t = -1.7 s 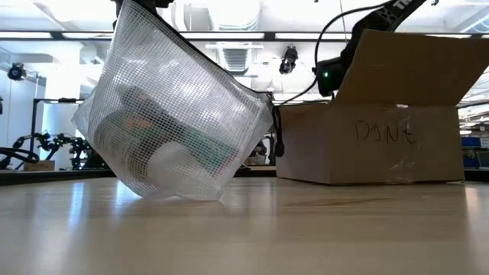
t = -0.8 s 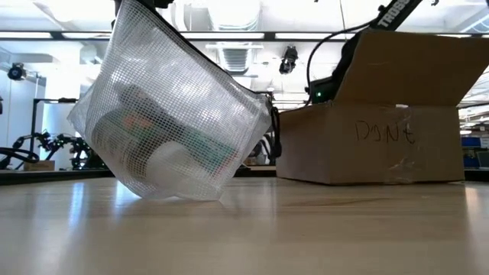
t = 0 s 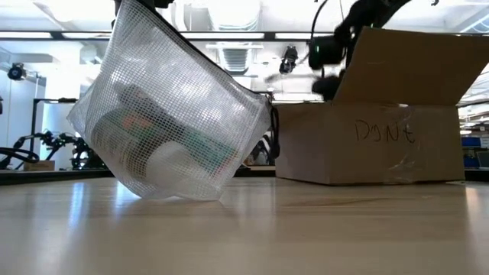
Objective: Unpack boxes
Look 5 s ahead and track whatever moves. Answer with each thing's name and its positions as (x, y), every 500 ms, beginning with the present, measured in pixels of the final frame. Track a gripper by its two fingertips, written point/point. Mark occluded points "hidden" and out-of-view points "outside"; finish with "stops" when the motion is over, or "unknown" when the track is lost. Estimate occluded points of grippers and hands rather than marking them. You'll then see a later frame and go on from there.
white mesh zipper pouch: (169, 113) (169, 113) (169, 112) (168, 106) (165, 99) (161, 95) (157, 92) (170, 97) (168, 100) stops
small flat gray box: hidden (264, 17) (235, 8) (197, 1) (183, 13) (181, 32) (179, 52) (182, 108) stops
robot's left gripper: (155, 21)/(155, 21) (155, 21)/(155, 21) (156, 23)/(156, 23) (156, 15)/(156, 15) (157, 12)/(157, 12) (161, 8)/(161, 8) (165, 1)/(165, 1) stops
robot's right gripper: (339, 134)/(360, 140) (267, 36)/(281, 59) outside/(231, 28) outside outside outside/(168, 26) (158, 12)/(173, 49) outside/(179, 37) (261, 70)/(273, 83) (328, 129)/(342, 136) (312, 170)/(330, 178)

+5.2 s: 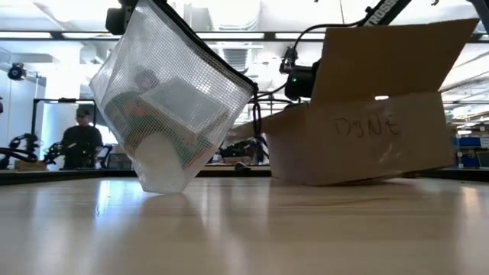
black item in plastic wrap: hidden hidden hidden hidden hidden hidden hidden hidden hidden (236, 5) (219, 30)
robot's right gripper: (304, 170)/(319, 178) (306, 140)/(306, 140) (318, 63)/(318, 63) (329, 86)/(330, 88) (345, 139)/(346, 149) (349, 182)/(351, 184) (341, 155)/(341, 156) (279, 48)/(280, 49) outside outside (185, 17)/(185, 20)

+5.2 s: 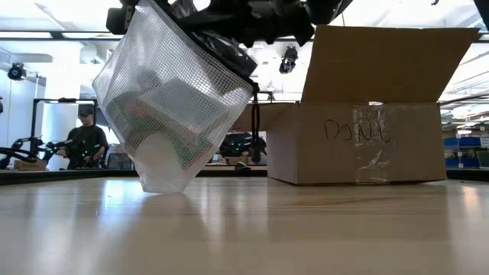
white mesh zipper pouch: (167, 99) (165, 95) (163, 87) (166, 83) (176, 88) stops
small flat gray box: (183, 108) (177, 109) (180, 107) (184, 106) (182, 110) (171, 106) (169, 106) stops
black item in plastic wrap: (212, 40) (195, 52) (187, 61) (183, 70) (188, 80) (186, 85) (183, 80) (182, 80) (182, 82) (180, 85) (180, 81)
robot's left gripper: (165, 2)/(165, 2) outside outside stops
robot's right gripper: (180, 27)/(180, 30) (172, 42)/(172, 44) (169, 32)/(171, 46) outside/(183, 31) (240, 56)/(244, 71) (292, 125)/(295, 129) (297, 130)/(302, 128) (295, 116)/(302, 113) (301, 116)/(308, 112) (309, 121)/(315, 118) (307, 141)/(312, 139)

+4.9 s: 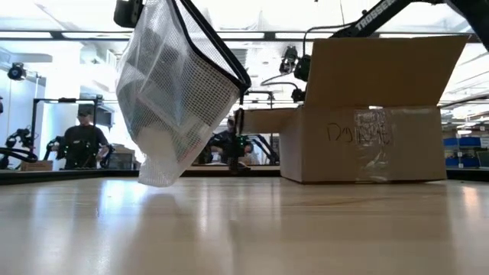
open cardboard box: (366, 114) (381, 109) (382, 108) (380, 109) (380, 109) (379, 109) stops
robot's right gripper: (307, 138)/(313, 135) (314, 145)/(318, 145) (309, 127)/(313, 131) (302, 85)/(305, 94) (297, 116)/(299, 124) (287, 142)/(296, 146) (276, 155)/(285, 159) (278, 162)/(288, 166) (291, 154)/(300, 159) (278, 150)/(289, 157) (279, 165)/(289, 170)

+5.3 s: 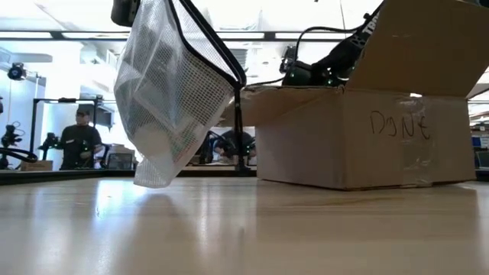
small flat gray box: (160, 105) (159, 105) (154, 104) (152, 104) stops
robot's right gripper: (280, 160)/(287, 165) (277, 141)/(283, 147) (270, 144)/(281, 153) (272, 164)/(282, 170) (274, 170)/(283, 174) (298, 165)/(306, 167) (273, 145)/(282, 149) (285, 159)/(290, 160) (313, 148)/(317, 150) (293, 133)/(299, 139) (291, 165)/(302, 170)

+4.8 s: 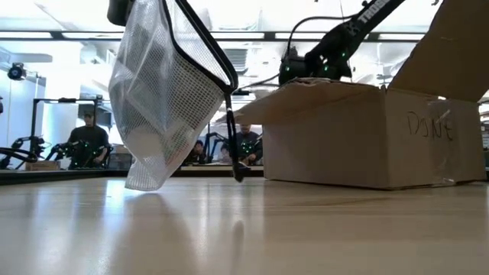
robot's left gripper: outside outside outside outside outside outside outside outside outside outside (174, 7)/(174, 7)
robot's right gripper: (291, 155)/(301, 160) (293, 165)/(305, 170) (294, 152)/(306, 158) (302, 156)/(316, 160) (307, 156)/(322, 159) (308, 147)/(322, 148) (311, 170)/(327, 170) (319, 181)/(330, 181) (321, 172)/(331, 172) (294, 86)/(303, 102) outside/(251, 27)

